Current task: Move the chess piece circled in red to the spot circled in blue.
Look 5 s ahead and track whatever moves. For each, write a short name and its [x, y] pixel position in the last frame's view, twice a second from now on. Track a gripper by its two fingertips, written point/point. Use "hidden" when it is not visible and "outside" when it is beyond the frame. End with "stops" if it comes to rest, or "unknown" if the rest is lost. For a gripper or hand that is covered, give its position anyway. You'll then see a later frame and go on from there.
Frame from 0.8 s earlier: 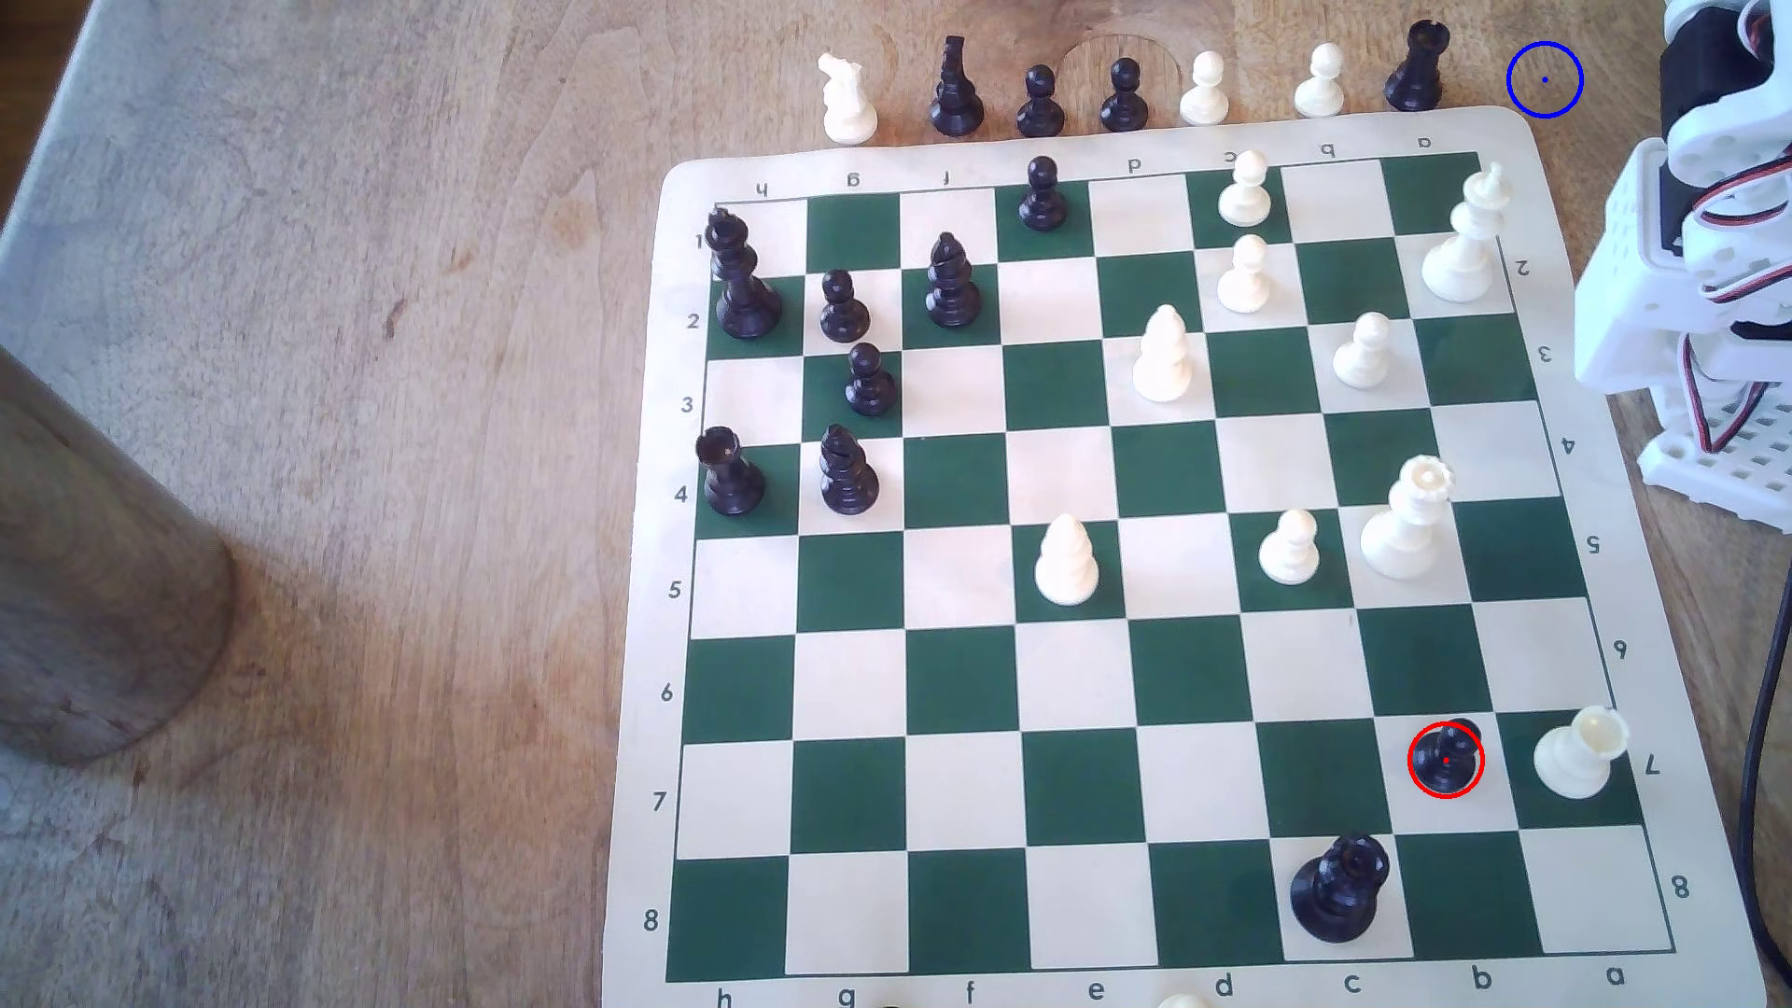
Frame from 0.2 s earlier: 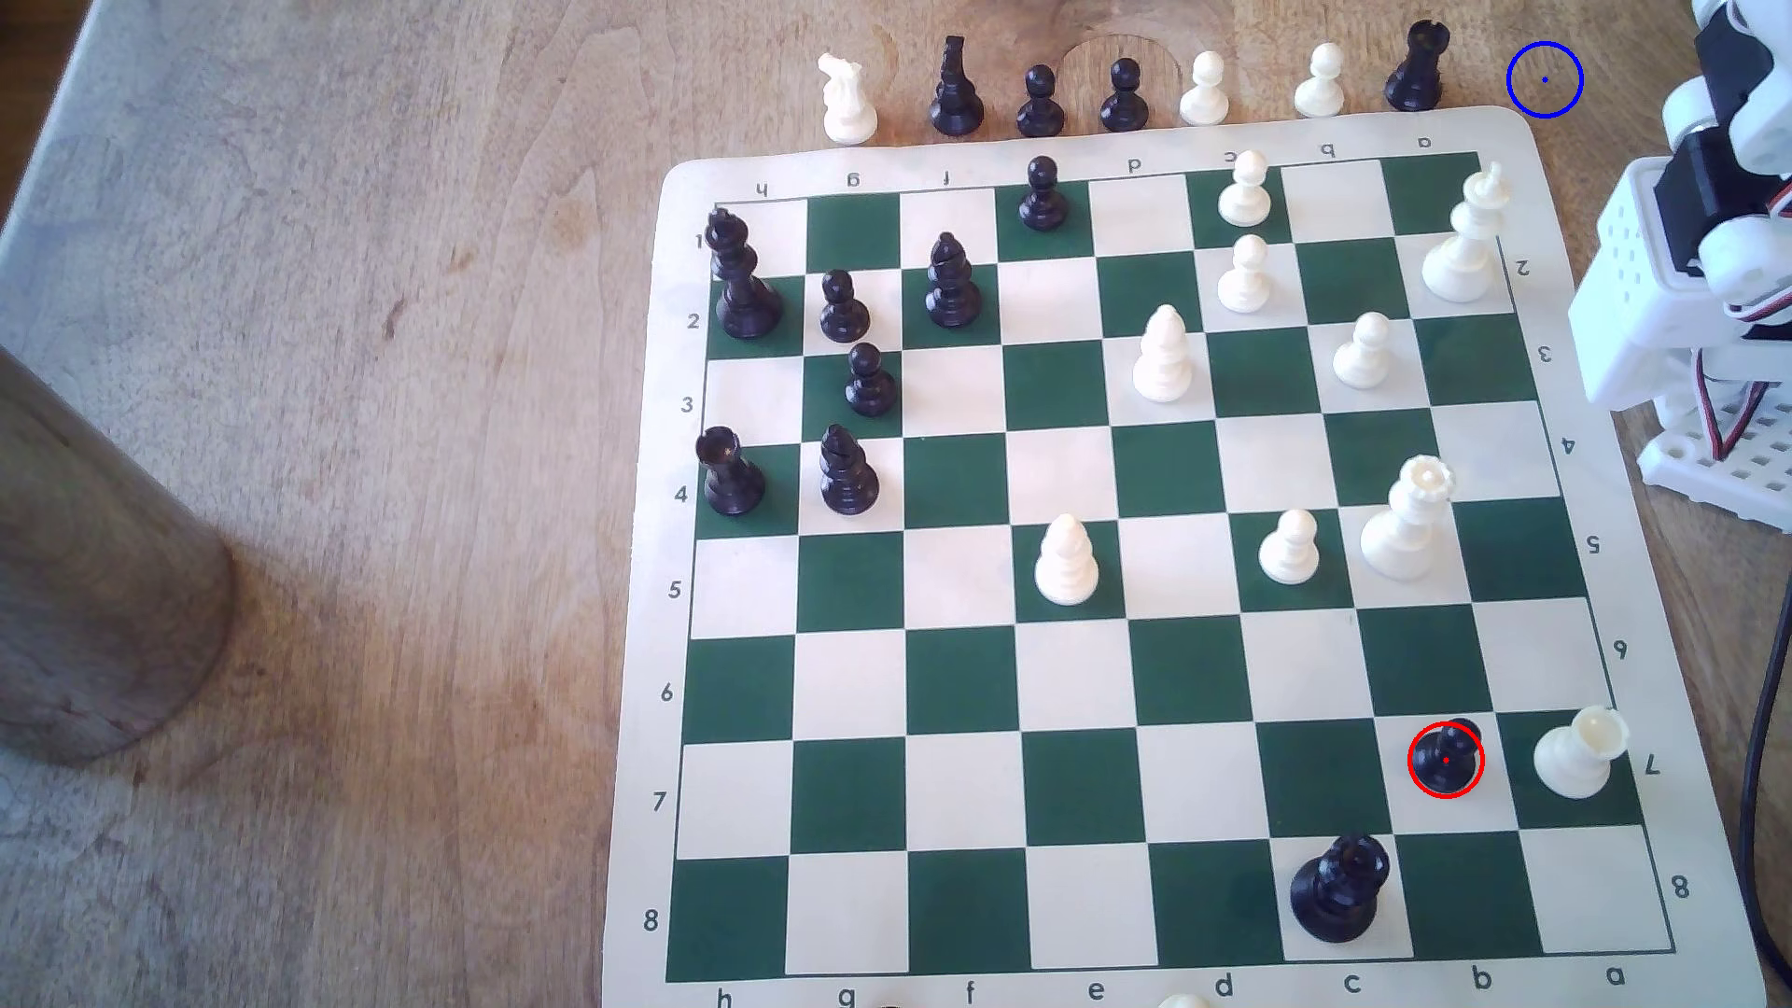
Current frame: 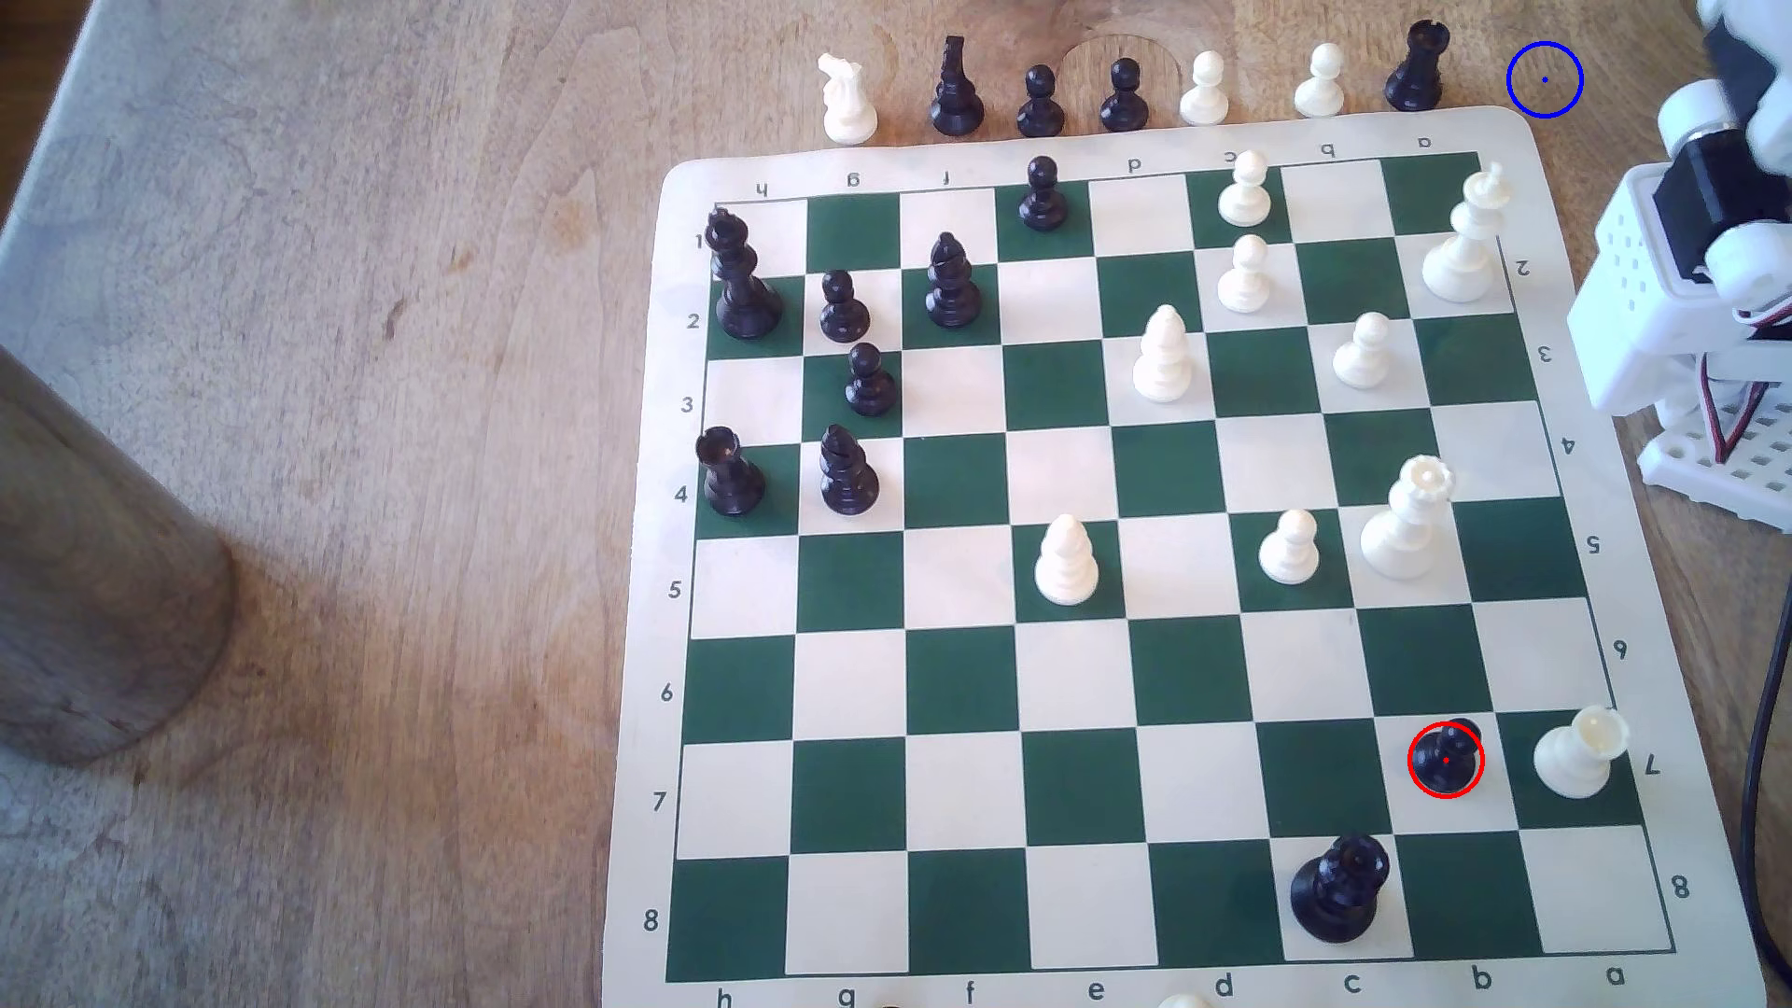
gripper: outside outside [1452, 394]/[1497, 438] [1502, 525]/[1549, 566] [1484, 648]/[1531, 691] [1460, 717]/[1509, 763] [1457, 710]/[1502, 753] [1431, 731]/[1469, 771] [1446, 751]/[1478, 782] [1439, 763]/[1456, 779] [1396, 713]/[1411, 730]

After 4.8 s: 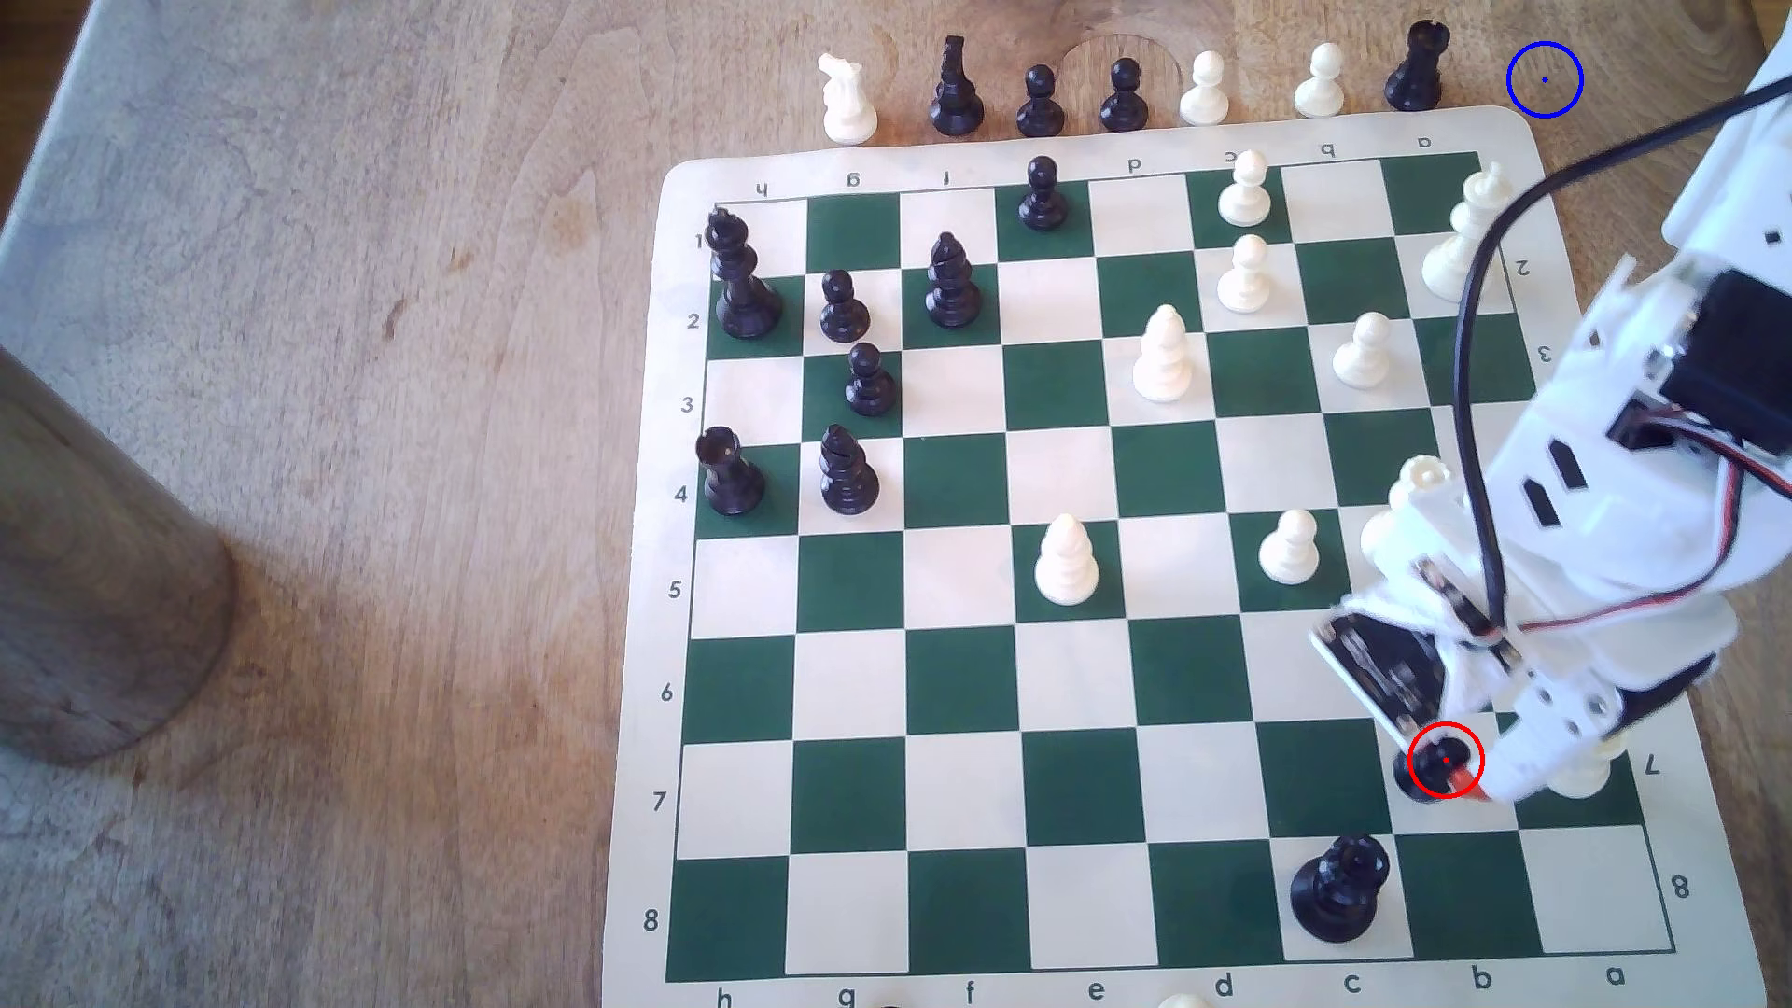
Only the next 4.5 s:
black chess piece: [1434, 764] hidden hidden hidden [1565, 11] [1560, 26] [1552, 52] [1539, 65] stops
gripper: [1426, 765]/[1443, 781] [1319, 490]/[1329, 508] outside outside outside [1566, 27]/[1550, 30] [1562, 21]/[1547, 24] [1550, 32]/[1534, 35] [1551, 44]/[1513, 52] [1579, 65]/[1530, 75]

